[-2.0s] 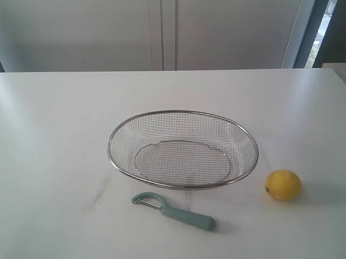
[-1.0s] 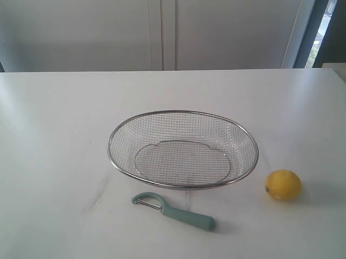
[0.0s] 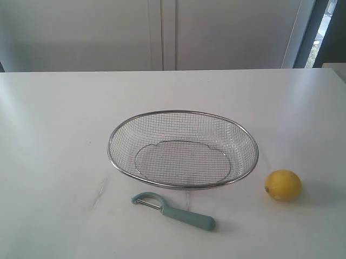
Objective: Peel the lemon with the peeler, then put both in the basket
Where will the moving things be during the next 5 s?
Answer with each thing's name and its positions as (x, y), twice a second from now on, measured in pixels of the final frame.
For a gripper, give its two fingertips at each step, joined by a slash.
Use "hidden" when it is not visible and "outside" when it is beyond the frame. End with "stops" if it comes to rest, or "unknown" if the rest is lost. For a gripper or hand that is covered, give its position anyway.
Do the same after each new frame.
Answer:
robot's right gripper: outside outside outside outside outside (297, 163)/(297, 163) (256, 155)/(256, 155) (193, 191)/(193, 191) (166, 220)/(166, 219) (172, 208)/(172, 208) (175, 212)/(175, 212)

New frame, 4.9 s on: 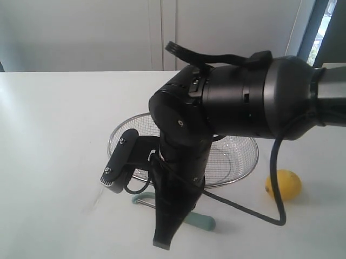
robot's right gripper: (174, 210)/(174, 210) (182, 234)/(184, 227) (170, 243)/(180, 210) (168, 234)/(179, 202) (178, 244)/(189, 212) (177, 235)/(188, 204) (173, 233)/(185, 202) (179, 243)/(189, 213) (188, 238)/(197, 208) (182, 234)/(193, 205) (182, 231)/(191, 207)

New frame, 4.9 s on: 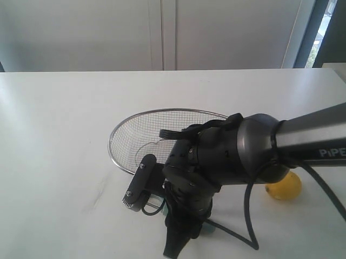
teal peeler: (174, 214) (174, 214) (171, 209) (184, 188) (259, 160) (323, 118) (343, 87) (342, 85) stops
robot's right gripper: (183, 230)/(191, 207) (185, 233)/(191, 214) (185, 232)/(191, 218) (174, 204)/(182, 188) (266, 178)/(276, 163) outside outside outside stops

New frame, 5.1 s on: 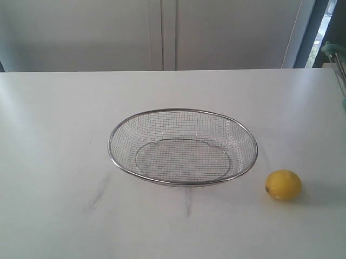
teal peeler: (343, 84) (343, 84) (343, 84) (344, 79) (345, 46) hidden hidden hidden hidden hidden hidden
robot's left gripper: outside outside outside (5, 73)/(7, 75) (144, 98)/(146, 100) (290, 117)/(292, 119) (277, 85)/(278, 87) (258, 79)/(260, 80) (209, 109)/(211, 111) (285, 165)/(298, 186) (290, 162)/(311, 205)

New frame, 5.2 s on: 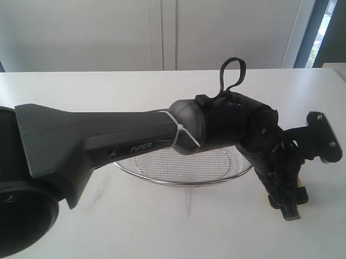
teal peeler: hidden hidden hidden hidden hidden (274, 121) (234, 134) (185, 150) (160, 164) (148, 172) (145, 175)
yellow lemon: (283, 185) (283, 185) (284, 185) (266, 152) (236, 98) (127, 111) (102, 117) (103, 117) (104, 110) (108, 112) (114, 120)
robot's left gripper: (284, 164)/(304, 206) (280, 170)/(300, 211) (279, 172)/(298, 212) (282, 172)/(298, 205) (246, 83)/(263, 118) (108, 79)/(130, 118) (90, 111)/(113, 145) (92, 103)/(119, 134) (92, 101)/(119, 131) (100, 106)/(126, 135) (111, 117)/(136, 145)
robot's right gripper: outside outside outside outside outside (302, 146)/(319, 139) (214, 149)/(226, 142) (183, 170)/(195, 164) (150, 188)/(162, 180) (139, 197)/(152, 193) (133, 200)/(146, 197)

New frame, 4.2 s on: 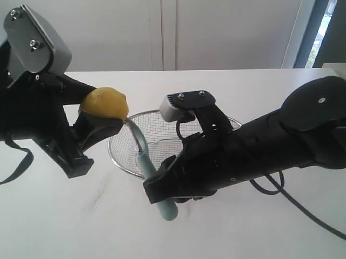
teal peeler: (150, 169) (147, 173) (144, 177) (143, 179) (144, 175) (147, 169) (153, 159) (159, 143) (192, 103) (168, 152) (150, 169)
yellow lemon: (104, 107) (111, 115) (117, 123) (122, 129) stops
robot's left gripper: (92, 95)/(120, 125) (102, 108)/(128, 136) (113, 118)/(138, 147) stops
robot's right gripper: (145, 191)/(158, 185) (135, 200)/(148, 196) (132, 200)/(145, 197) (132, 199)/(145, 196) (135, 195)/(148, 193) (139, 186)/(152, 183) (142, 184)/(155, 181) (151, 165)/(164, 163) (179, 124)/(192, 122) (170, 167)/(181, 167) (135, 193)/(146, 193)

